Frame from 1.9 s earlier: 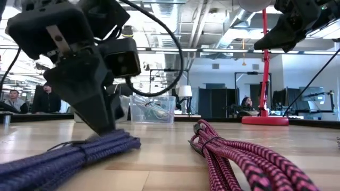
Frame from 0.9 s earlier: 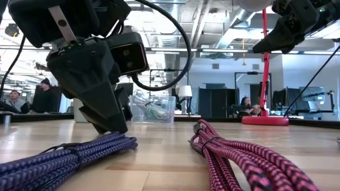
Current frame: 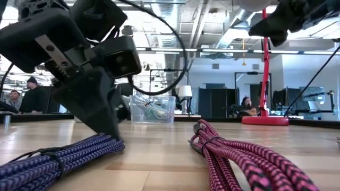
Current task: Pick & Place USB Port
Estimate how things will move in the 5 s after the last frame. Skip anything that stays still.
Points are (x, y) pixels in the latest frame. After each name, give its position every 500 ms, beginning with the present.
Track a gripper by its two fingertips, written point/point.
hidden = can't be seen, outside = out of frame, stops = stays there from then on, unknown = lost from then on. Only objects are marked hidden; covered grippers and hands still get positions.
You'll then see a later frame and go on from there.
robot's left gripper: (107, 140)/(106, 139) (113, 76)/(112, 76) (114, 71)/(113, 70) (115, 69)/(114, 68) (77, 30)/(76, 30) (85, 47)/(84, 46) (112, 42)/(93, 22) (108, 71)/(82, 59) (90, 141)/(58, 139) (111, 125)/(86, 122) (106, 127)/(81, 122)

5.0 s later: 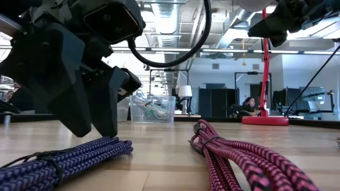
purple braided USB cable: (55, 165) (71, 169) (136, 143) (168, 98) (149, 50) (122, 49) (102, 75) (92, 90) (92, 98) (91, 104) (91, 104)
robot's left gripper: (106, 127)/(81, 122) (113, 159)/(91, 157) (136, 140)/(136, 140) (158, 39)/(158, 39) (133, 21)/(133, 21) (109, 27)/(109, 27) (89, 50)/(89, 50) (87, 70)/(87, 70) (92, 67)/(93, 68) (109, 65)/(111, 66) (121, 35)/(120, 32)
robot's right gripper: (249, 31)/(248, 33) (249, 31)/(248, 33) (249, 31)/(248, 33) (250, 33)/(249, 35) (250, 33)/(249, 36) (250, 34)/(249, 36) (250, 34)/(249, 36) (250, 33)/(249, 35) (250, 32)/(248, 35) (249, 30)/(248, 33) (256, 25)/(253, 28)

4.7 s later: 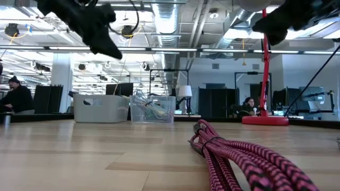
pink braided USB cable: (240, 159) (240, 159) (240, 159) (235, 160) (211, 162) (124, 139) (112, 42) (135, 26) (143, 36) (142, 38) (135, 30)
robot's left gripper: (120, 59)/(120, 57) (123, 26)/(121, 23) (124, 21)/(123, 19) (116, 18)/(115, 17) (115, 19)/(115, 18) (113, 21)/(113, 20) (105, 13)/(104, 12) (111, 32)/(110, 29) (111, 33)/(108, 27) stops
robot's right gripper: (255, 25)/(253, 28) (251, 27)/(248, 31) (245, 45)/(240, 48) (228, 87)/(213, 86) (227, 137)/(196, 124) (193, 127)/(191, 126) (166, 66)/(166, 66) (172, 28)/(172, 28) (175, 45)/(175, 45) (173, 45)/(173, 45) (168, 38)/(168, 38)

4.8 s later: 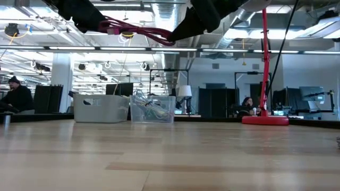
pink braided USB cable: (136, 31) (135, 28) (135, 30) (128, 49) (112, 65) (97, 88) hidden hidden hidden hidden hidden
gray braided USB cable: (339, 142) (339, 142) (339, 142) (339, 142) (339, 142) (339, 142) (339, 142) (339, 142) (339, 142) (297, 111) (256, 79)
robot's left gripper: (111, 32)/(108, 26) (110, 29)/(110, 29) (113, 32)/(113, 32) (110, 44)/(111, 44) (96, 59)/(97, 59) (81, 86)/(81, 86) (82, 85)/(87, 88) (121, 66)/(121, 63) (125, 49)/(125, 44) stops
robot's right gripper: (169, 39)/(169, 39) (167, 36)/(167, 36) (166, 34)/(167, 34) (194, 6)/(192, 7) outside outside outside outside (327, 39)/(305, 46) outside/(339, 139) outside/(338, 137)

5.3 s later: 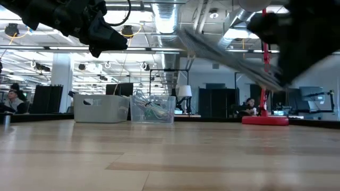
gray braided USB cable: (231, 60) (182, 22) (166, 30) (156, 24) (150, 25) (149, 24) (147, 20) (145, 16) (142, 12) (140, 5) (140, 8)
robot's left gripper: (126, 47)/(126, 42) (130, 30)/(128, 23) (129, 22)/(125, 13) (131, 19)/(126, 6) (132, 18)/(128, 5) (137, 20)/(135, 15) (140, 15)/(139, 12) (141, 16)/(138, 7) (142, 10)/outside (142, 9)/outside (140, 4)/(140, 3)
robot's right gripper: (282, 86)/(282, 86) (214, 48)/(214, 48) (191, 52)/(191, 52) (180, 48)/(180, 48) (169, 48)/(169, 48) (164, 49)/(164, 49) (164, 49)/(164, 49) (157, 39)/(157, 39) (155, 37)/(155, 37) (152, 26)/(152, 26) (152, 25)/(152, 26)

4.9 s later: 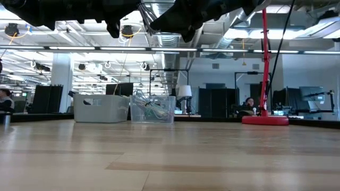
gray braided USB cable: (141, 6) (134, 13) (117, 38) (109, 58) (102, 78) hidden hidden hidden hidden hidden hidden
robot's left gripper: (140, 4)/(140, 3) (134, 8)/(134, 7) (117, 35)/(117, 34) (105, 57)/(106, 57) (100, 77)/(101, 77) (99, 77)/(103, 75) (110, 67)/(111, 64) (112, 31)/(111, 28) (109, 23)/(108, 21) (107, 7)/(107, 7) (104, 20)/(104, 19)
robot's right gripper: (152, 25)/(152, 26) (168, 27)/(167, 30) outside outside outside outside outside outside outside outside (248, 16)/(247, 17)

